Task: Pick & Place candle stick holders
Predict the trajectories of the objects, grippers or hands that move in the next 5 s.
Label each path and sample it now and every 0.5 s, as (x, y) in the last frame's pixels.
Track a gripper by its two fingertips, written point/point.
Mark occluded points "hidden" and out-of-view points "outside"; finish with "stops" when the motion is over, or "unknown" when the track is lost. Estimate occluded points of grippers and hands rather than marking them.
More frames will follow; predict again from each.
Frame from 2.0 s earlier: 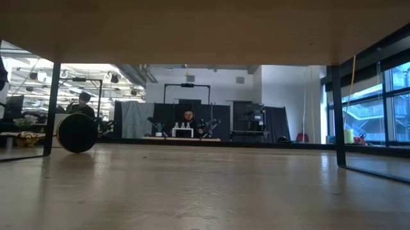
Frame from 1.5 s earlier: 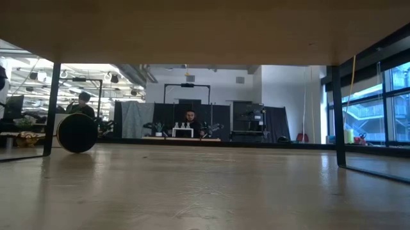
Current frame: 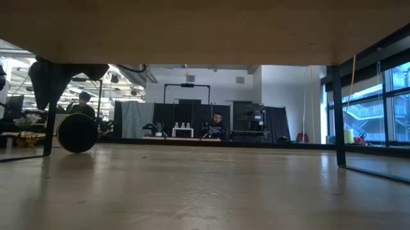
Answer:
gold candlestick holder: (60, 135) (67, 135) (86, 136) (87, 136) (86, 135) (86, 135) (86, 135) (87, 136) (88, 136) (92, 136) (95, 135)
left gripper: (41, 110)/(54, 106) (24, 124)/(61, 122) (59, 136)/(96, 129) (93, 131)/(122, 118) (106, 124)/(124, 121) (95, 121)/(105, 120) (98, 130)/(104, 127) (102, 138)/(105, 135) (104, 145)/(106, 142) (108, 148)/(101, 146) (108, 146)/(105, 144)

